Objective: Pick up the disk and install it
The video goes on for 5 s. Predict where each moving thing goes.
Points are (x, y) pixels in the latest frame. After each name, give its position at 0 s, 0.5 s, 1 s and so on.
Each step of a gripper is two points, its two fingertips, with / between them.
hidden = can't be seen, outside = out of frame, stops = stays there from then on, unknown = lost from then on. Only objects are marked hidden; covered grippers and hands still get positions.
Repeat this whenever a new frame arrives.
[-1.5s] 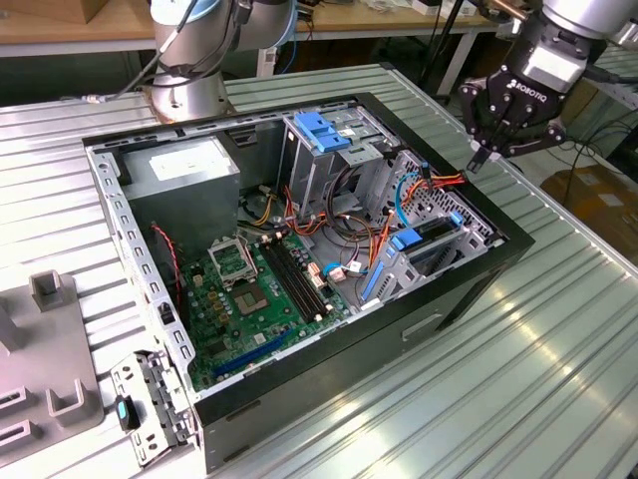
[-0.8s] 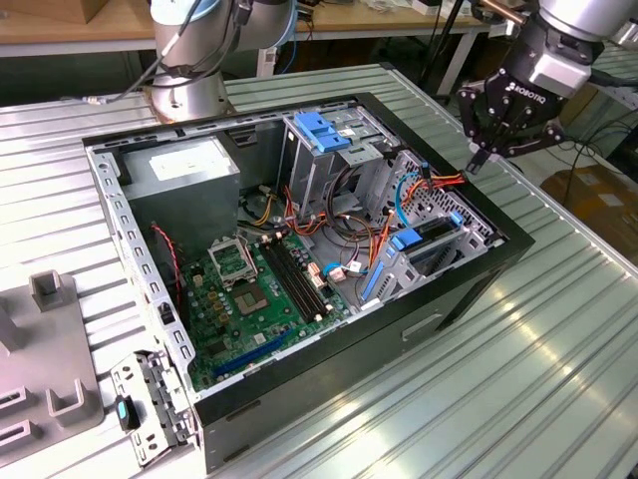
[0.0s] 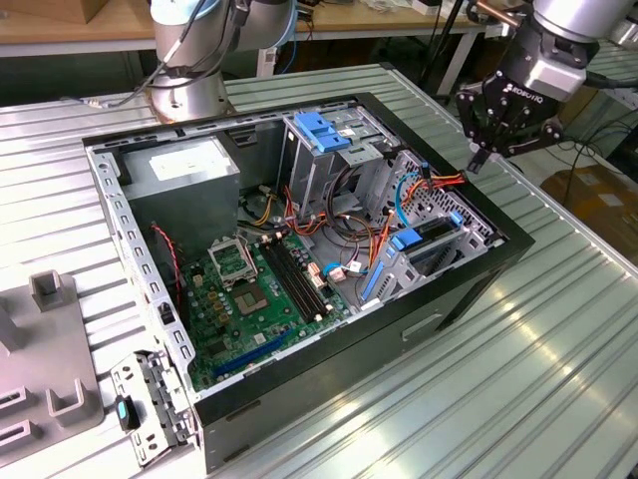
gripper: (474, 164)/(474, 164) (474, 164)/(474, 165) (470, 165)/(476, 166) (467, 165)/(478, 167) (466, 166)/(477, 168) (465, 168)/(476, 169) (464, 169)/(475, 170) (461, 169)/(477, 170) (457, 171)/(477, 172) (456, 173)/(476, 173) (463, 173)/(470, 173)

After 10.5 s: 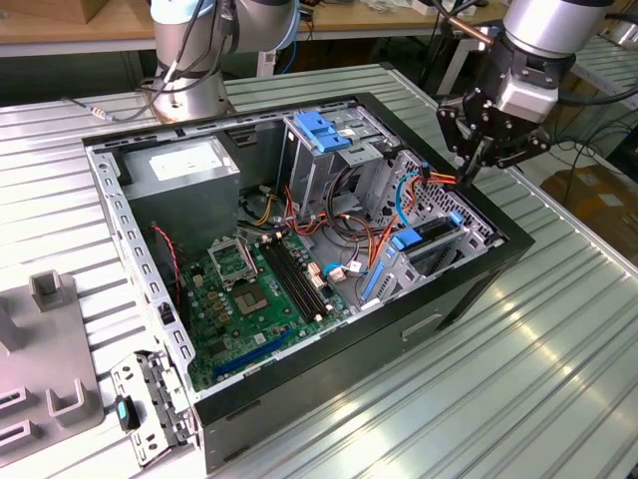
multicolored power cable with black connector: (442, 179) (442, 179) (441, 180) (439, 181) (438, 182) (438, 183) (438, 183) (437, 184) (435, 185) (432, 186) (428, 188)
gripper: (462, 176)/(467, 178) (462, 177)/(467, 179) (462, 178)/(467, 180) (457, 180)/(462, 183) (458, 182)/(463, 184) (458, 183)/(463, 186) (458, 185)/(463, 188) (457, 186)/(461, 189) (455, 187)/(459, 190) (452, 189)/(456, 192) (447, 191)/(451, 194)

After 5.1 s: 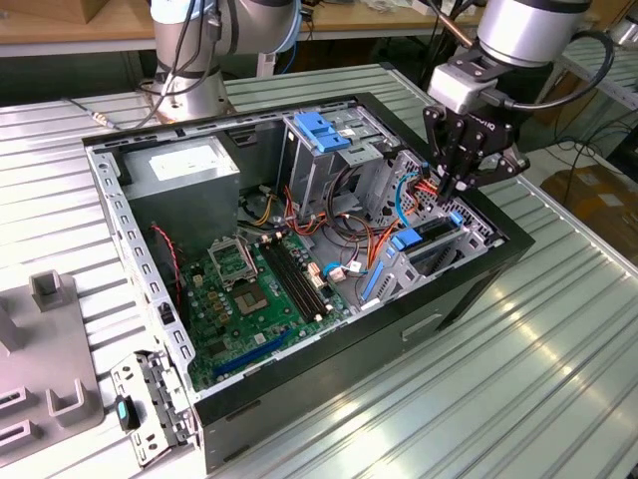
gripper: (446, 191)/(450, 194) (446, 193)/(450, 196) (446, 196)/(450, 200) (446, 197)/(450, 201) (446, 198)/(450, 201) (445, 198)/(449, 202) (445, 200)/(449, 203) (445, 202)/(449, 205) (445, 204)/(448, 208) stops

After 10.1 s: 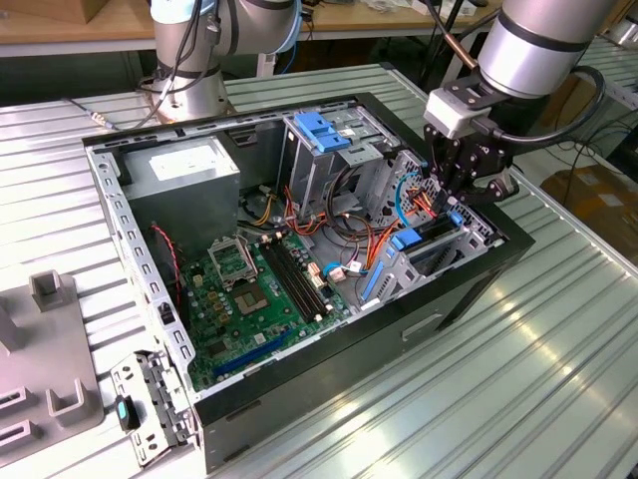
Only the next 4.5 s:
gripper: (442, 206)/(442, 206) (443, 202)/(444, 203) (444, 198)/(444, 199) (442, 198)/(442, 199) (445, 193)/(445, 194) (448, 183)/(449, 184) (445, 180)/(446, 181) (442, 173)/(443, 173) (437, 163)/(438, 163) (433, 160)/(434, 160)

